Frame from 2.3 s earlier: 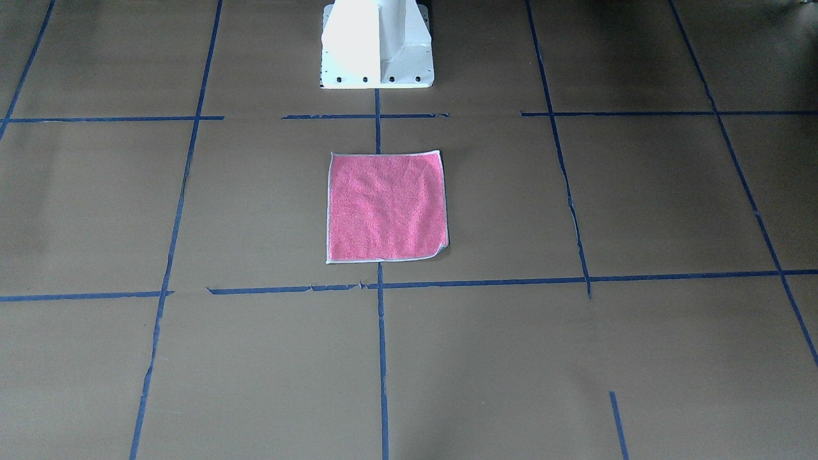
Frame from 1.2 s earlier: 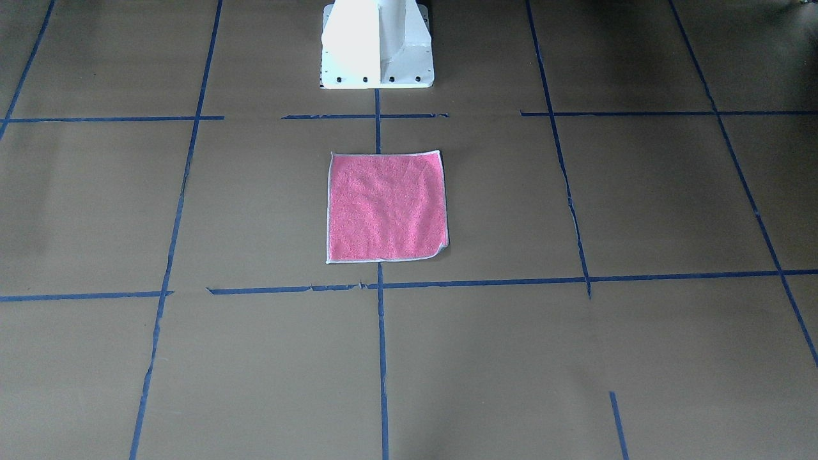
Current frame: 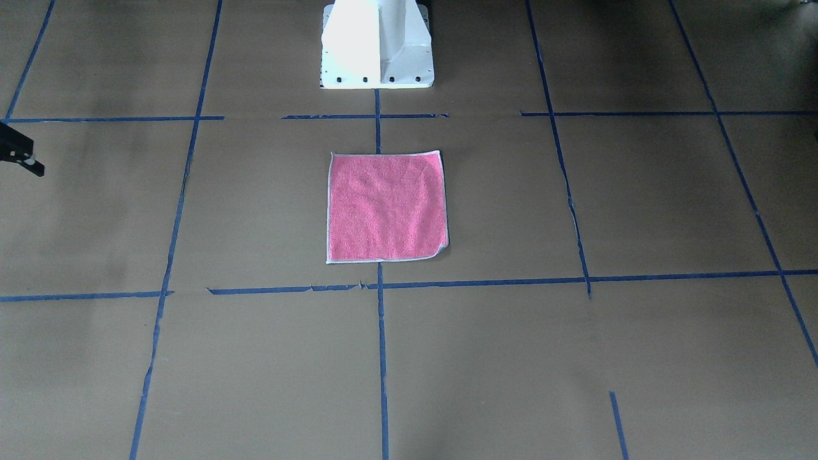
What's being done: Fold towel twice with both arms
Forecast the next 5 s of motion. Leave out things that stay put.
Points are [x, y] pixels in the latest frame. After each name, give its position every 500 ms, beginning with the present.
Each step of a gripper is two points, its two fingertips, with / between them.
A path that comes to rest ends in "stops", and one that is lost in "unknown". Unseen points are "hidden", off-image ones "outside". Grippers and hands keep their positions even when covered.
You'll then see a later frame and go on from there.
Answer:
robot's left gripper: outside [797, 175]/[753, 168] [677, 192]/[638, 191] [595, 194]/[558, 202] [567, 192]/[530, 201] [562, 188]/[525, 198] [561, 187]/[524, 196] [550, 181]/[513, 191] [493, 163]/[459, 175] [463, 150]/[432, 161] [448, 149]/[429, 156]
robot's right gripper: [41, 174]/outside [167, 172]/[122, 181] [280, 152]/[240, 155] [343, 150]/[302, 147] [352, 163]/[316, 156] [353, 162]/[321, 154] [346, 163]/[322, 156] [333, 160]/[332, 160] stops

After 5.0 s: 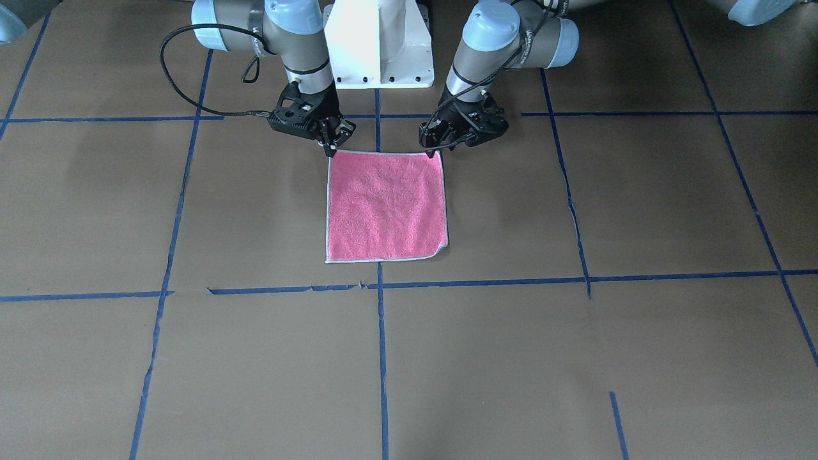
pink and grey towel: [386, 207] [386, 207] [386, 206] [382, 205] [374, 207] [369, 212] [372, 224] stops
robot's left gripper: [448, 149]/[429, 156] [443, 151]/[431, 155] [435, 152]/[435, 152] [430, 146]/[430, 146] [424, 144]/[424, 144] [425, 177]/[425, 177] [435, 210]/[435, 210] [432, 227]/[431, 227] [434, 231]/[431, 233] [441, 212]/[415, 224] [436, 194]/[416, 209]
robot's right gripper: [332, 155]/[332, 155] [333, 155]/[333, 155] [332, 156]/[332, 156] [322, 149]/[322, 149] [313, 146]/[313, 146] [311, 185]/[311, 185] [315, 220]/[315, 220] [316, 231]/[316, 231] [322, 239]/[311, 235] [331, 240]/[292, 225] [317, 242]/[274, 227]

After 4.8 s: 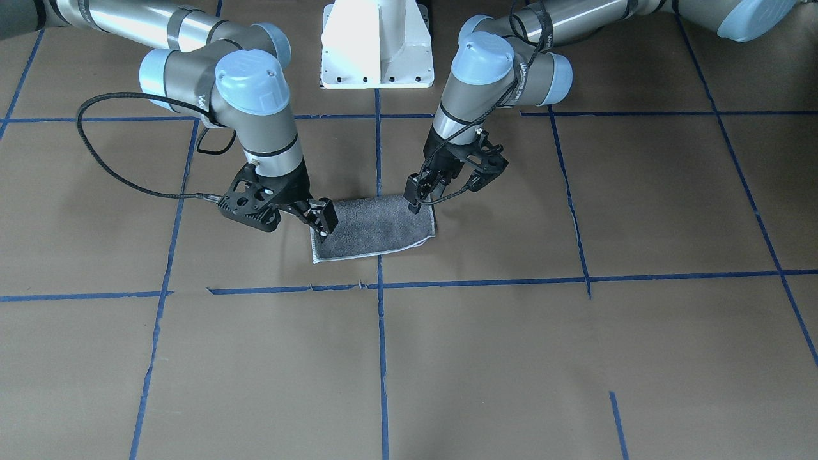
pink and grey towel: [372, 227] [372, 227] [372, 227] [372, 227] [372, 227] [375, 227] [379, 227] [372, 228] [359, 229] [346, 230] [346, 230]
robot's left gripper: [435, 197]/[413, 212] [436, 192]/[417, 208] [431, 186]/[412, 201] [430, 188]/[414, 201] [429, 191]/[417, 201] [424, 198]/[423, 198] [432, 203]/[432, 204] [427, 205]/[427, 206] [369, 188]/[368, 188] [326, 206]/[322, 206] [328, 206]/[294, 205]
robot's right gripper: [322, 241]/[279, 225] [311, 241]/[268, 226] [308, 239]/[265, 225] [308, 239]/[265, 225] [309, 239]/[266, 224] [310, 238]/[267, 224] [310, 235]/[267, 221] [282, 232]/[239, 218] [248, 229]/[204, 215] [237, 219]/[193, 205] [236, 213]/[192, 199]

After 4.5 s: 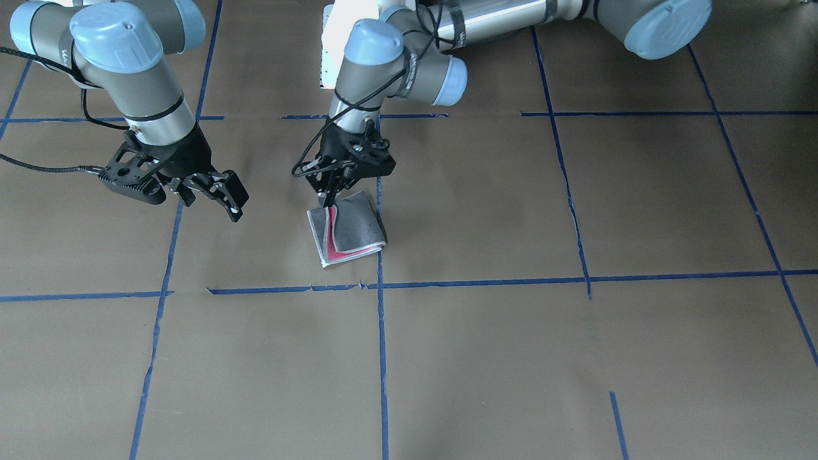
robot's left gripper: [326, 206]/[322, 206] [328, 206]/[294, 205] [373, 205]/[328, 200] [482, 227]/[440, 223] [659, 240]/[615, 235] [801, 206]/[754, 194] outside outside outside stops
robot's right gripper: [237, 219]/[193, 205] [236, 213]/[192, 199] [186, 212]/[140, 200] [113, 214]/[62, 206] [35, 190]/outside outside outside outside outside outside outside

